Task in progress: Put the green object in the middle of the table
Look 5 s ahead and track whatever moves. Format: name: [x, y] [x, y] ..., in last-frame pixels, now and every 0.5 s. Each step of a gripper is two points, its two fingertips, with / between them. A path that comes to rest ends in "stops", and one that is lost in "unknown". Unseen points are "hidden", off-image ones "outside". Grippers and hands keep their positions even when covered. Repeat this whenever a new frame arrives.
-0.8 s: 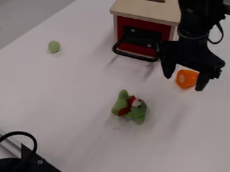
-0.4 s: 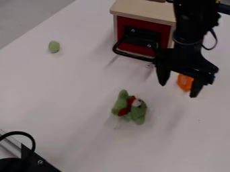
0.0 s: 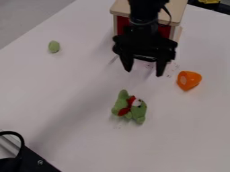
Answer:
small green ball: [54, 47] [54, 47] [54, 47] [54, 47] [54, 43] [55, 39] [55, 35] [57, 35] [62, 36] [72, 27] [79, 24]
black robot gripper: [128, 71]/[159, 76] [83, 51]/[112, 50] [50, 43]/[77, 39] [35, 53]/[60, 49] [35, 53]/[58, 48] [38, 50]/[60, 44] [40, 46]/[61, 40] [47, 42]/[66, 37] [57, 40]/[70, 37] [68, 31]/[77, 29] [74, 28]/[85, 27]

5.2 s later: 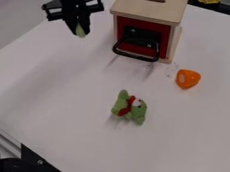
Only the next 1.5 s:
small green ball: [81, 30] [78, 55] [76, 80] [74, 101]
black robot gripper: [75, 34]/[87, 33] [73, 59]/[85, 59] [71, 83]/[82, 84] [69, 103]/[80, 104]

